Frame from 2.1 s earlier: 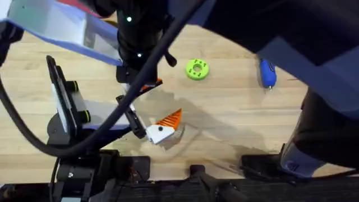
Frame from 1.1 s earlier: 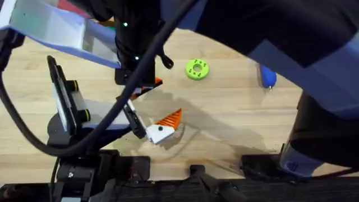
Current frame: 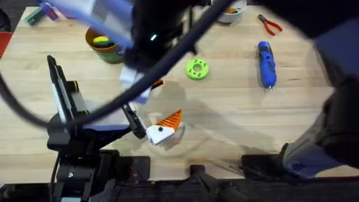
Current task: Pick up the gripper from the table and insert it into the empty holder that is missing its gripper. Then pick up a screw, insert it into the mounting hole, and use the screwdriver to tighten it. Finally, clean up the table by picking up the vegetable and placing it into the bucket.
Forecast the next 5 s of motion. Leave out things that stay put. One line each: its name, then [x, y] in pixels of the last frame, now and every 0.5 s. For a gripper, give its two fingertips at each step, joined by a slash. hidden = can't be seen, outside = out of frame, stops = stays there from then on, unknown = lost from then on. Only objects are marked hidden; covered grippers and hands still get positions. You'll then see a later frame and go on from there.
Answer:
blue electric screwdriver: [268, 65] [268, 65] [268, 65] [268, 65] [268, 65] [268, 65] [267, 64] [267, 64] [267, 64] [266, 59] [264, 33]
left gripper: [163, 82]/[181, 109] [164, 84]/[180, 107] [170, 92]/[174, 98] [171, 94]/[172, 95] stops
right gripper: [139, 101]/[150, 61] [168, 68]/[190, 39] [187, 59]/[215, 36] [213, 66]/[250, 51] [253, 53]/[294, 49] [259, 52]/[293, 52] [256, 55]/[283, 57] [257, 57]/[279, 58] [259, 58]/[275, 59] [260, 59]/[273, 60] outside

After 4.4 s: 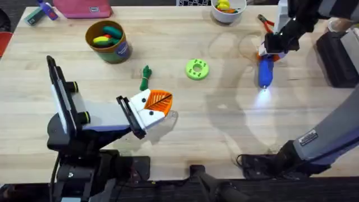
blue electric screwdriver: [266, 64] [264, 38] [262, 12] [232, 8] [182, 20] [145, 30] [125, 39] [109, 47] [110, 50] stops
right gripper: [260, 59]/[273, 60] outside outside outside outside [138, 10]/[149, 2] [116, 36]/[129, 7] [99, 58]/[113, 13] [100, 61]/[111, 19] [100, 64]/[109, 25] [98, 62]/[108, 23]

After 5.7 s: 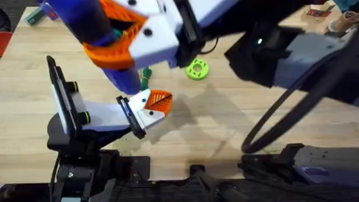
blue electric screwdriver: [98, 36] [147, 21] [230, 29] [253, 47] [246, 63] [242, 62] stops
left gripper: [171, 94]/[172, 95] [171, 94]/[172, 95] [171, 94]/[172, 95] [171, 94]/[172, 95] [169, 91]/[174, 99] [164, 84]/[179, 106] [152, 76]/[174, 98] [126, 61]/[155, 72] [137, 52]/[151, 59] [138, 59]/[149, 63] [140, 65]/[147, 68]
right gripper: [84, 45]/[98, 0] [132, 0]/[146, 0] [211, 31]/[224, 11] [236, 51]/[242, 40] [232, 69]/[236, 54] [227, 64]/[237, 44] [229, 33]/[249, 26] [236, 44]/[259, 40] [245, 65]/[263, 62] stops

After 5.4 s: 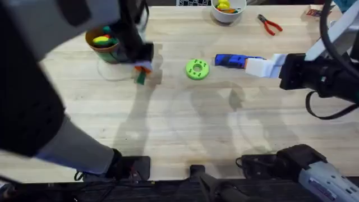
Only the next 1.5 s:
green toy asparagus bundle: [143, 71] [105, 35] [100, 28] [111, 36]
left gripper: [141, 71]/[146, 71] [103, 33]/[109, 33] [90, 21]/[103, 21] [86, 31]/[113, 29]

